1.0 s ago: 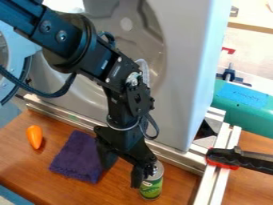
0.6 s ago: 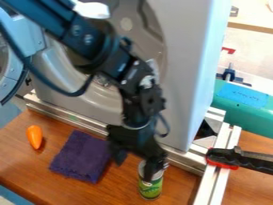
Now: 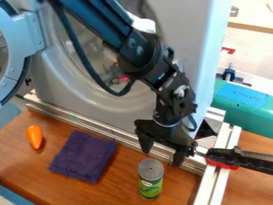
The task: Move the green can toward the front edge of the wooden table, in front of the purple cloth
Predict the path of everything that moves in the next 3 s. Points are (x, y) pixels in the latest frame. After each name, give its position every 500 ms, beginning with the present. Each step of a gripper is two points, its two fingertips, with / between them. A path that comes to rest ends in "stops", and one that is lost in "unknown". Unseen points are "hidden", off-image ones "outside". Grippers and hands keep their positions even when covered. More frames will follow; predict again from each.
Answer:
green can: (151, 179) (147, 183) (128, 197) (122, 203) stops
black robot gripper: (146, 153)/(176, 166) (137, 165)/(166, 178) (116, 189)/(145, 198) (109, 191)/(138, 199) (105, 175)/(134, 190) (86, 139)/(115, 152) (57, 116)/(87, 127)

